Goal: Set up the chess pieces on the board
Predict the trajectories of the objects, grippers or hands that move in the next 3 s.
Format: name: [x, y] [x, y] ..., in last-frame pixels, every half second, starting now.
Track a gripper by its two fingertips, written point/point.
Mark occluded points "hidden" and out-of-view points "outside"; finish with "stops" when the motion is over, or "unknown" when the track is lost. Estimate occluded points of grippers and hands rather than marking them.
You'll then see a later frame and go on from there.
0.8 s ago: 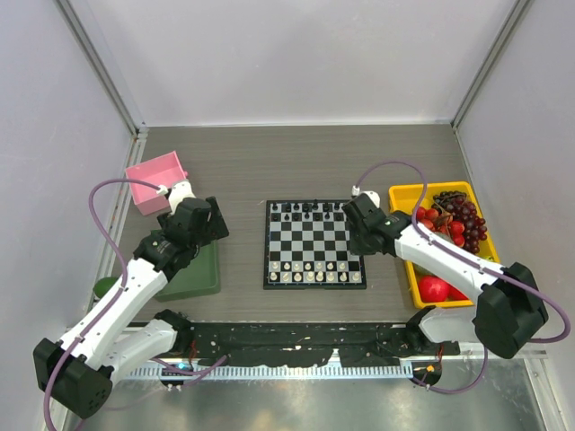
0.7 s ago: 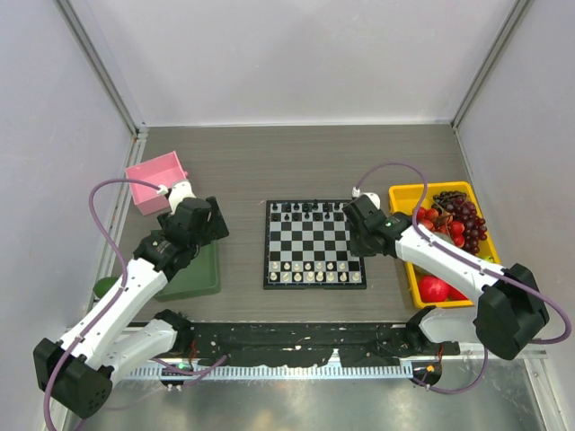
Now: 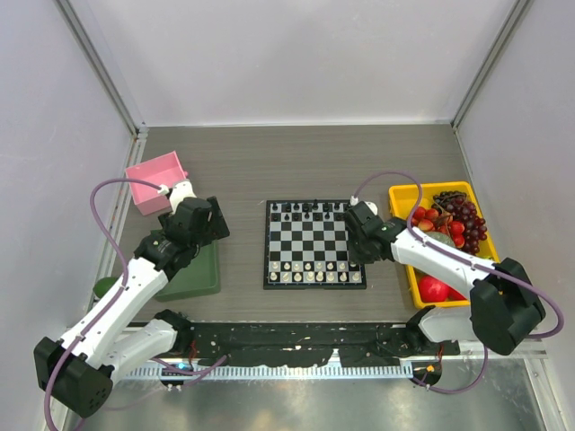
robot's left gripper: [189, 234]/[221, 223] [190, 234]/[221, 223] [190, 234]/[221, 223] [182, 236]/[213, 224] [177, 229]/[210, 219] [180, 222]/[212, 210] [181, 220]/[212, 208]
robot's right gripper: [352, 261]/[355, 261] [352, 262]/[355, 262] [348, 259]/[361, 259] [347, 218]/[379, 220] [306, 220]/[334, 218] [311, 205]/[340, 202] [328, 195]/[359, 193]

